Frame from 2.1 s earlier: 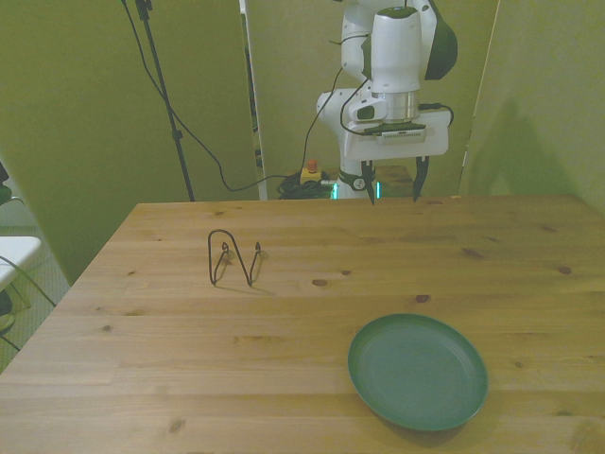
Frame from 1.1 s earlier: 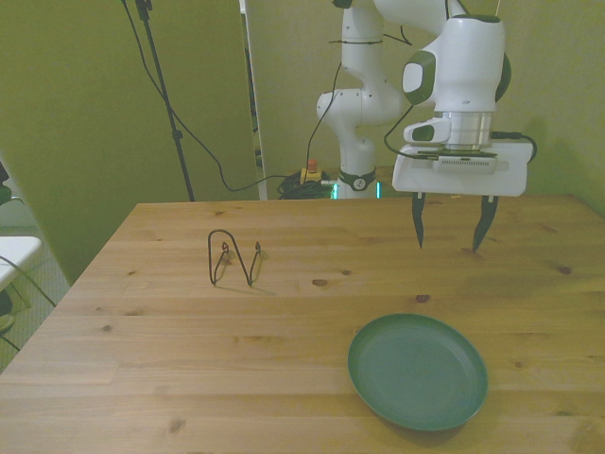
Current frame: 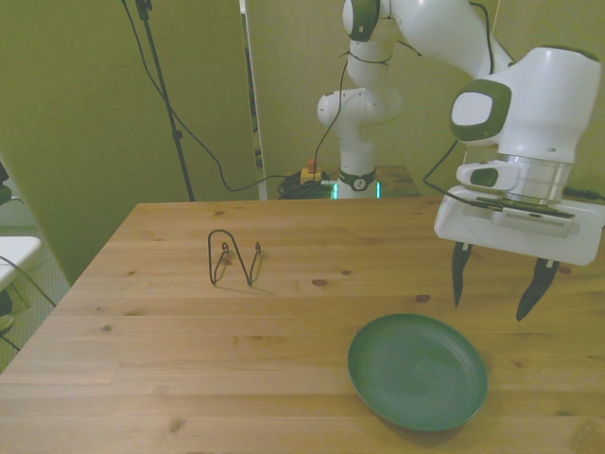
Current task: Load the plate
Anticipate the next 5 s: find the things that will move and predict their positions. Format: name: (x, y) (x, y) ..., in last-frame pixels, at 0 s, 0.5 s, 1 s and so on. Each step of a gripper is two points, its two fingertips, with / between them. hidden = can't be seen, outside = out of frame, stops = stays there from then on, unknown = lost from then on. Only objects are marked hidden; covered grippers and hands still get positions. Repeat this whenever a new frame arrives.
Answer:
green plate: (418, 372) (418, 372) (418, 372) (413, 368) (403, 357) (406, 338) (432, 305) (458, 271) (458, 245) (423, 213) (338, 173)
robot gripper: (457, 306)/(518, 320) (450, 340)/(509, 361) (443, 348)/(496, 368) (443, 354)/(482, 369) (449, 359)/(470, 364) (464, 345)/(473, 344) (493, 301)/(502, 301) (522, 258)/(530, 258) (521, 225)/(527, 226) (482, 173)/(489, 178) (387, 128)/(393, 131)

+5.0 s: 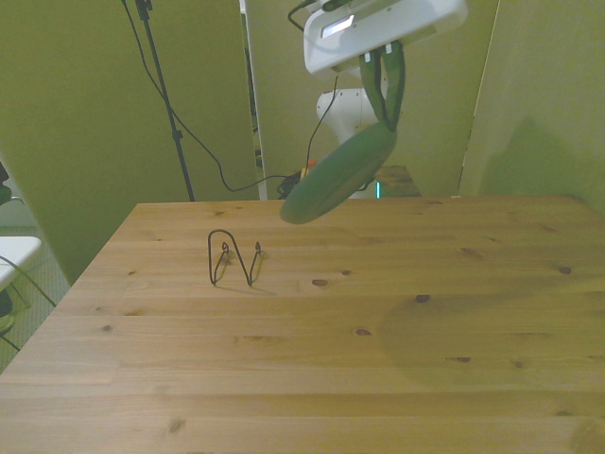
green plate: (338, 173) (265, 150) (222, 157) (219, 159) (225, 162) (219, 175) (207, 184) (208, 185) (196, 187) (196, 195) (216, 213)
robot gripper: (387, 128)/(393, 131) (307, 110)/(312, 114) (263, 124)/(268, 128) (259, 126)/(263, 131) (261, 129)/(266, 133) (253, 142)/(257, 147) (240, 149)/(244, 154) (240, 148)/(244, 152) (226, 149)/(231, 153) (224, 157)/(229, 161) (244, 176)/(248, 180)

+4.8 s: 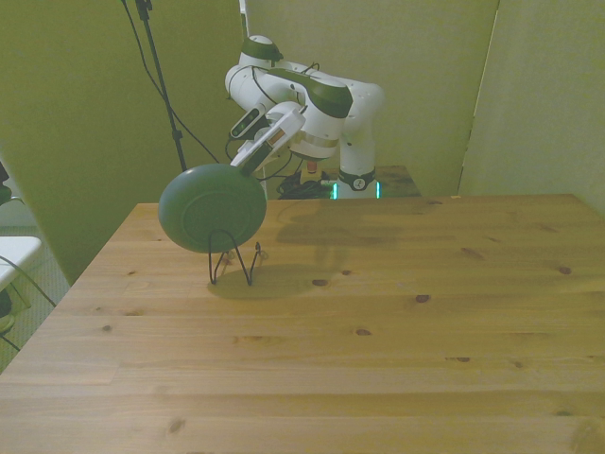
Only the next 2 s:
green plate: (213, 208) (220, 220) (224, 222) (230, 229) (230, 229)
robot gripper: (240, 170)/(245, 175) (249, 184)/(253, 188) (245, 183)/(250, 187) (231, 190)/(252, 179) (234, 161)/(264, 142)

